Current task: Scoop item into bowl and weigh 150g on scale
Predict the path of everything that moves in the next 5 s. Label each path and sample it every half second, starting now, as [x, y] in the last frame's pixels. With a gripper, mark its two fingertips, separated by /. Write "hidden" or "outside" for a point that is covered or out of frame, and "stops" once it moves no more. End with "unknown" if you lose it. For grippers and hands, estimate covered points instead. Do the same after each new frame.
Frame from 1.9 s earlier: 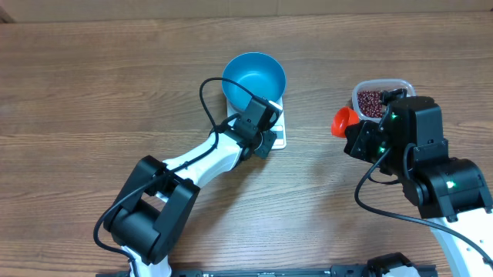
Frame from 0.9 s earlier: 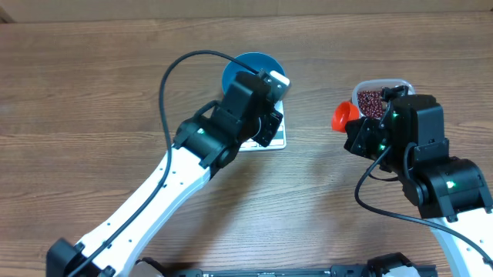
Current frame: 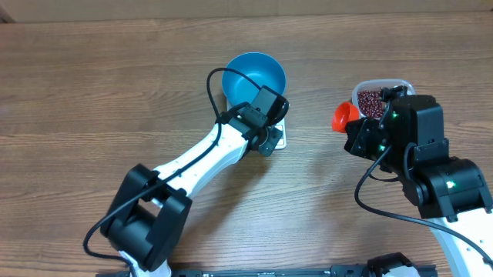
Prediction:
robot's left gripper: [264, 134]/[264, 134] [264, 134]/[264, 134] [264, 134]/[264, 134] [263, 134]/[263, 134] [263, 133]/[263, 133] [262, 134]/[262, 134] [263, 133]/[263, 133] [275, 119]/[275, 119] [254, 105]/[255, 105] [227, 104]/[227, 104] [227, 105]/[227, 105]

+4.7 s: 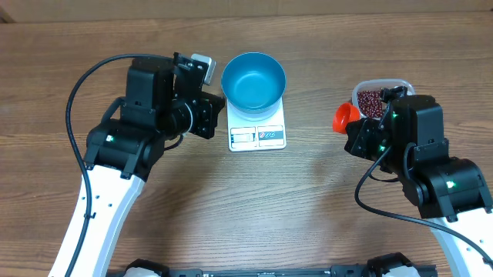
orange scoop: [347, 120] [345, 121] [342, 119] [342, 117] [342, 119] [341, 123] [355, 116] [368, 110] [379, 106] [384, 105] [384, 105]
robot's left gripper: [222, 102]/[223, 102] [229, 106]/[229, 106] [229, 107]/[229, 107] [229, 107]/[229, 107] [229, 107]/[229, 107] [229, 107]/[229, 107] [229, 107]/[229, 107] [228, 106]/[228, 107] [221, 121]/[221, 121] [231, 128]/[232, 129] [221, 136]/[236, 142]
robot's right gripper: [350, 127]/[350, 127] [348, 127]/[348, 127] [343, 121]/[343, 121] [343, 122]/[343, 122] [343, 126]/[343, 126] [343, 127]/[343, 127] [340, 131]/[340, 131] [364, 116]/[364, 116] [387, 109]/[387, 109] stops

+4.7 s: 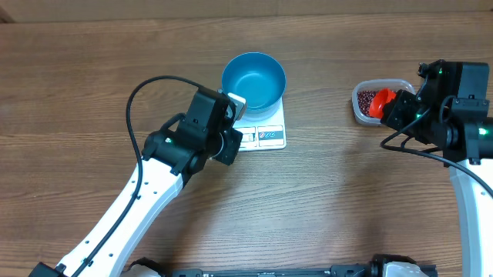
orange scoop: [384, 105] [384, 106] [384, 106] [384, 105] [396, 93] [412, 82] [408, 90] [404, 96] [401, 101] stops
robot's left gripper: [229, 137]/[229, 137] [211, 132]/[245, 146] stops
robot's right gripper: [386, 109]/[386, 109] [386, 110]/[386, 110] [386, 110]/[386, 110] [386, 110]/[386, 110] [401, 90]/[401, 90] [419, 84]/[419, 84] [413, 87]/[413, 87] [406, 99]/[406, 99] [404, 101]/[404, 101] [405, 99]/[405, 99] [398, 104]/[398, 104]

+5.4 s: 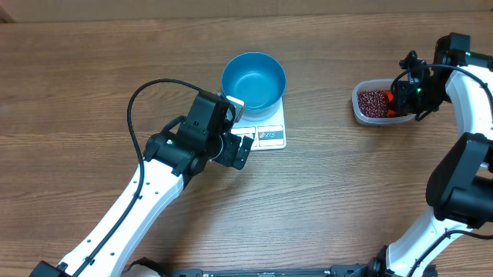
orange scoop: [394, 103] [384, 101] [381, 102] [380, 104] [387, 102] [392, 102] [386, 97] [380, 92] [339, 83] [294, 76] [272, 71]
robot's right gripper: [391, 107]/[391, 107] [379, 108]/[379, 108] [380, 111]/[380, 111] [381, 114]/[381, 114] [390, 111]/[390, 111] [400, 113]/[400, 113] [406, 113]/[406, 113] [394, 108]/[394, 108] [341, 99]/[341, 99] [304, 90]/[304, 90] [281, 80]/[281, 80]

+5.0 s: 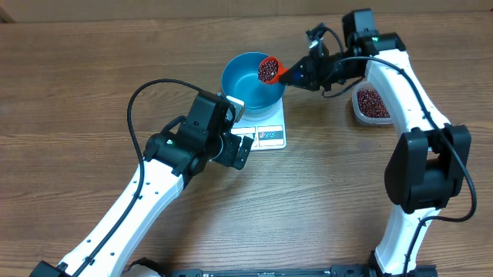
orange scoop: [272, 71] [270, 70] [266, 73] hidden hidden [276, 55] [341, 53] [400, 58] hidden hidden hidden
robot's right gripper: [281, 80]/[281, 80] [275, 81]/[275, 81] [271, 87]/[271, 87] [271, 83]/[271, 83] [269, 80]/[269, 80] [276, 72]/[276, 72] [353, 60]/[353, 60] [408, 83]/[408, 83] [400, 102]/[400, 102] [397, 106]/[397, 106] [396, 110]/[396, 110]

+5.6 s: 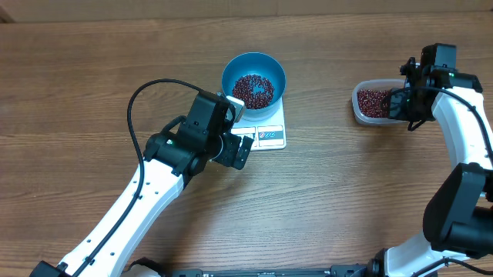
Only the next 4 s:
orange scoop: hidden hidden hidden hidden hidden hidden [391, 100] [382, 100] [374, 101]
robot's right gripper: [396, 111]/[396, 111] [396, 113]/[396, 113] [396, 113]/[396, 113] [396, 113]/[396, 113] [394, 117]/[394, 117] [394, 118]/[394, 118] [388, 116]/[388, 116] [374, 116]/[374, 116] [369, 116]/[369, 116]

